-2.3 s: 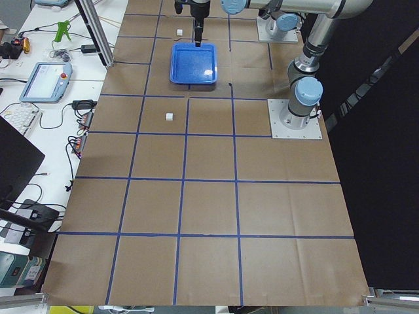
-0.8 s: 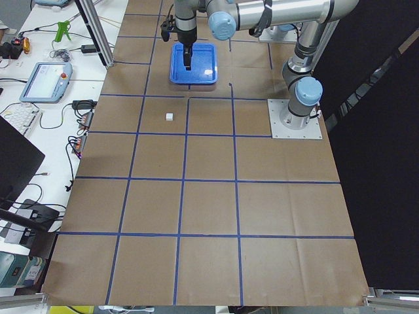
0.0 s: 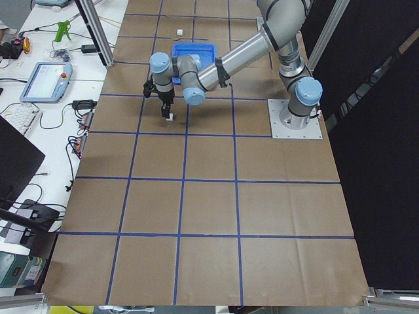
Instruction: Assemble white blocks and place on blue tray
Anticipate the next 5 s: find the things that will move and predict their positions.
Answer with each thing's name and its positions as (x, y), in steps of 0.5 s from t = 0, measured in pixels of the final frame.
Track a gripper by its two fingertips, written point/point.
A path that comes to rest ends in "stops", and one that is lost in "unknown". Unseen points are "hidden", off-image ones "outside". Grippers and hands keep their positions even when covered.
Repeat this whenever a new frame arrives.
white block: (170, 116) (170, 116) (169, 112) (168, 108) (172, 94) (182, 70) (189, 66) (196, 62) (197, 64) stops
robot's left gripper: (168, 117)/(172, 103) (171, 124)/(174, 111) (170, 124)/(172, 113) (169, 120)/(170, 114) (171, 96)/(174, 92) (185, 67)/(190, 65) (192, 62)/(198, 61) (194, 64)/(200, 64) (196, 66)/(202, 66) (192, 65)/(205, 64) (190, 49)/(204, 48)
robot's right gripper: outside outside outside outside (188, 17)/(175, 15) (190, 29)/(178, 27) (189, 31)/(176, 29) (189, 32)/(176, 30) (187, 33)/(177, 32) (185, 34)/(178, 32) (184, 33)/(178, 32)

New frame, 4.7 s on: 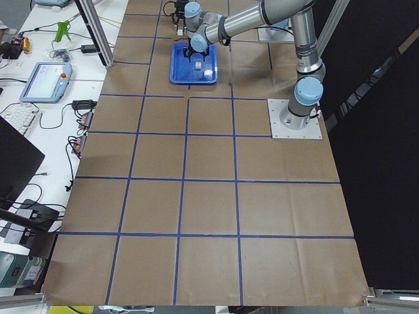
white block: (179, 32) (177, 30) (177, 31) (182, 38) (187, 45) (192, 52) (195, 56) (196, 58) (198, 60) stops
robot's left gripper: (191, 62)/(204, 61) (190, 42)/(206, 39) (197, 37)/(212, 30) (197, 41)/(202, 28) (197, 40)/(199, 27) stops
robot's right gripper: (185, 34)/(178, 32) (182, 32)/(177, 31) (179, 29)/(174, 27) (182, 32)/(177, 31) (191, 46)/(185, 45) (197, 54)/(192, 53) (200, 59)/(194, 58) (201, 60)/(195, 59) stops

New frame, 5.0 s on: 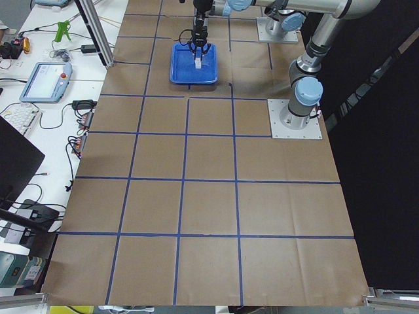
robot's right gripper: (202, 62)/(196, 61) (202, 62)/(196, 61) (202, 62)/(196, 61) (202, 62)/(196, 61) (202, 61)/(195, 61) (202, 55)/(188, 53) (199, 41)/(184, 39) (194, 21)/(182, 17) outside outside outside

